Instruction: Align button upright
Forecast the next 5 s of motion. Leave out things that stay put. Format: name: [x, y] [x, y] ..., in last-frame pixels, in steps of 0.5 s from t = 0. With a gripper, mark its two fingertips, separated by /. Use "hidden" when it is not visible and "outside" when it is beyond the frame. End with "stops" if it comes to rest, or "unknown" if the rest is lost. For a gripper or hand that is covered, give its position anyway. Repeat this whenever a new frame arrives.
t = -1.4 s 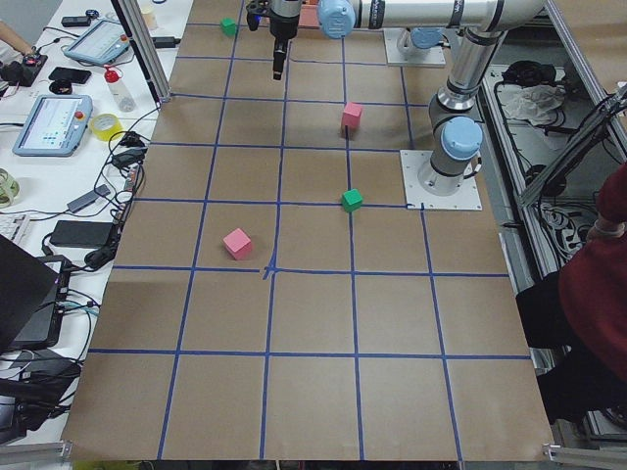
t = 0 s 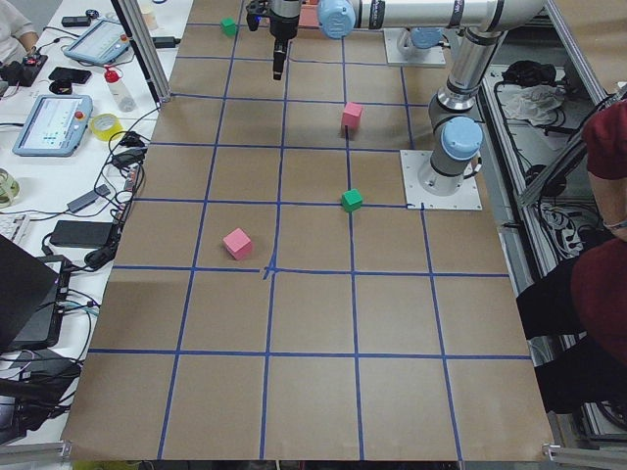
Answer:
robot's right gripper: outside outside outside outside outside [299, 6]/outside [304, 9]/outside [305, 13]/[306, 3] [305, 10]/[305, 6] outside outside

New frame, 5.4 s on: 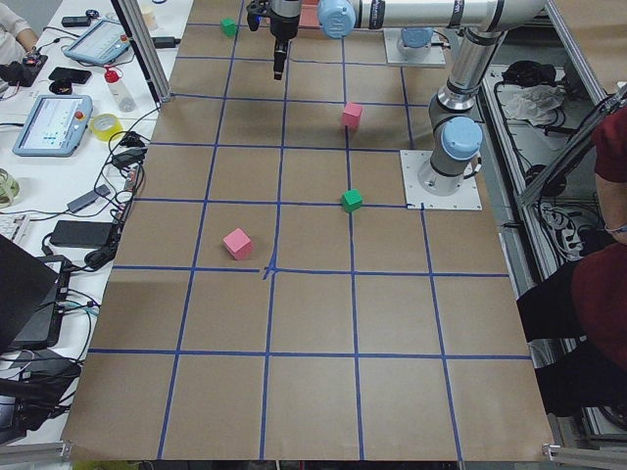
yellow-capped black push button: hidden hidden [260, 62] [257, 81] [258, 93] [262, 99] stops
robot's left gripper: [278, 80]/[281, 60] [278, 80]/[281, 60] [278, 80]/[281, 60] [278, 79]/[281, 60] [278, 79]/[281, 59] [278, 79]/[281, 59] [278, 79]/[281, 59] [280, 79]/[282, 60] [285, 81]/[287, 63] [287, 83]/[289, 65] [291, 93]/[292, 74]
robot's right gripper: outside [267, 30]/[266, 25] [267, 60]/[266, 55] [265, 88]/[263, 83] [263, 101]/[261, 96] [269, 107]/[267, 102] [267, 100]/[263, 86] [268, 60]/[266, 47] [285, 17]/[284, 4] [307, 4]/outside [299, 1]/outside

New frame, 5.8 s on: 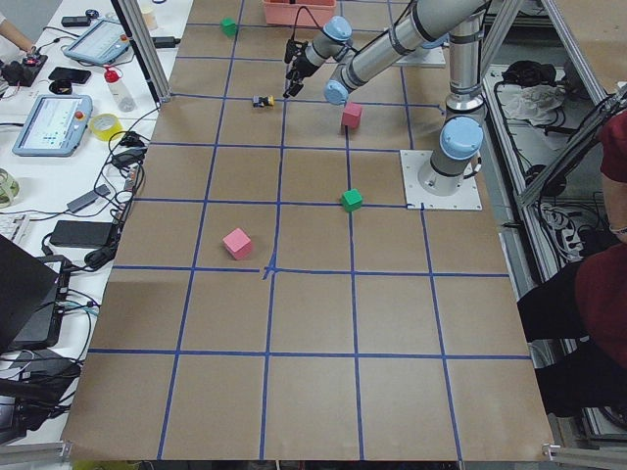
yellow-capped black push button: [263, 101] [263, 101] [263, 101] [263, 101] [263, 101] [263, 101] [261, 97] [256, 89] [252, 80] [263, 84] [275, 88]
robot's left gripper: [285, 97]/[287, 80] [279, 101]/[280, 85] [277, 107]/[277, 91] [273, 106]/[274, 91] [271, 107]/[273, 93] [271, 107]/[272, 98] [268, 102]/[269, 95] [259, 88]/[260, 81] [261, 84]/[262, 77] [274, 86]/[272, 78] [283, 86]/[280, 77]

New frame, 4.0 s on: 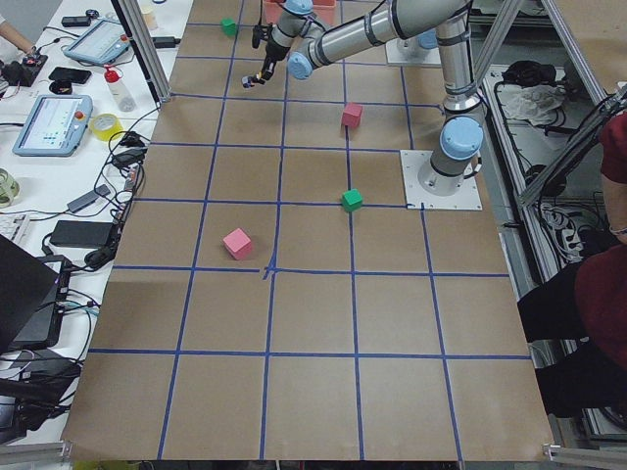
yellow-capped black push button: [252, 80] [263, 84] [275, 88] [279, 89] [284, 90] stops
robot's left gripper: [261, 84]/[262, 77] [274, 86]/[273, 78] [283, 86]/[280, 77] [284, 90]/[280, 82] [287, 87]/[282, 80] [292, 88]/[287, 80] [291, 87]/[279, 74] [279, 72]/[268, 53] [286, 66]/[282, 46] [275, 81]/[278, 61] [287, 87]/[289, 67]

